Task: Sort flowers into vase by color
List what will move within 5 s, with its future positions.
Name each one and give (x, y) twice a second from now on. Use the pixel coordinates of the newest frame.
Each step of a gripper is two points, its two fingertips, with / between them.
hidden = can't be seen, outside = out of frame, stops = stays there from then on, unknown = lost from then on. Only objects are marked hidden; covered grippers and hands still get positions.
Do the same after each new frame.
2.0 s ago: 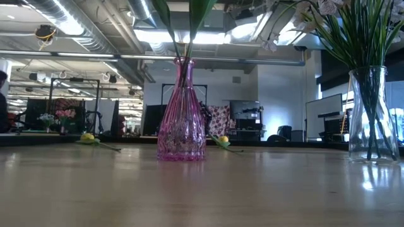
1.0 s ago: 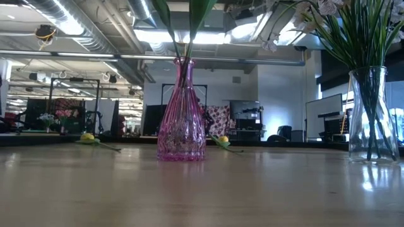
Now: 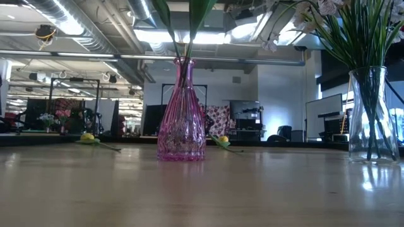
robot's left gripper: outside outside outside outside (147, 16)/(155, 9) (147, 19)/(155, 13) (152, 17)/(159, 10) (151, 25)/(157, 18) (146, 34)/(152, 28) (148, 30)/(155, 24) (154, 24)/(159, 16)
robot's right gripper: outside outside outside outside outside outside outside (232, 68)/(243, 73) (211, 113)/(227, 120) (212, 135)/(223, 141) (215, 141)/(217, 143)

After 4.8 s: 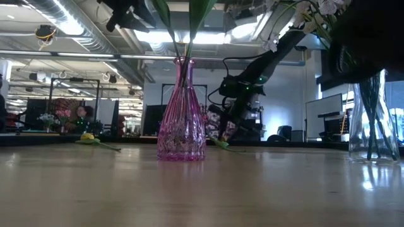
yellow flower with green stem: (225, 144) (222, 135) hidden hidden hidden hidden hidden hidden hidden hidden hidden
robot's left gripper: (148, 30)/(154, 24) (155, 1)/outside outside outside outside outside outside outside outside (115, 53)/(126, 49) (86, 123)/(98, 122)
robot's right gripper: (213, 139)/(220, 143) (204, 113)/(204, 114) outside outside outside outside outside outside outside outside outside

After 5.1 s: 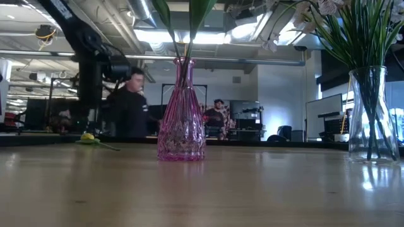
yellow flower with green stem: (94, 141) (95, 142) (130, 86) hidden hidden hidden hidden hidden hidden hidden hidden
robot's left gripper: (85, 127)/(97, 125) (84, 144)/(95, 143) (124, 98)/(124, 97) outside outside outside outside outside outside outside outside

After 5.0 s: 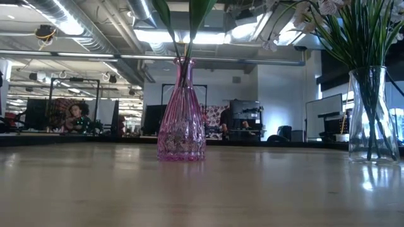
robot's left gripper: outside outside outside outside outside outside outside outside (142, 2)/outside (119, 24)/(108, 13) (111, 25)/(97, 14)
robot's right gripper: outside outside outside outside outside outside outside (334, 17)/(334, 17) (325, 59)/(326, 61) (344, 80)/(346, 81) (304, 75)/(304, 76)

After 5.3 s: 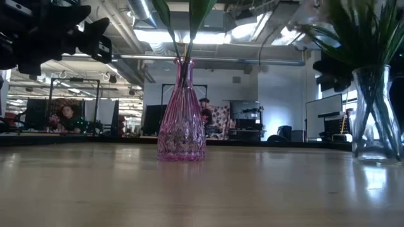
robot's left gripper: (108, 22)/(92, 12) (107, 32)/(91, 23) (114, 48)/(101, 41) (120, 60)/(109, 53) stops
robot's right gripper: (310, 66)/(309, 68) (305, 74)/(305, 74) stops

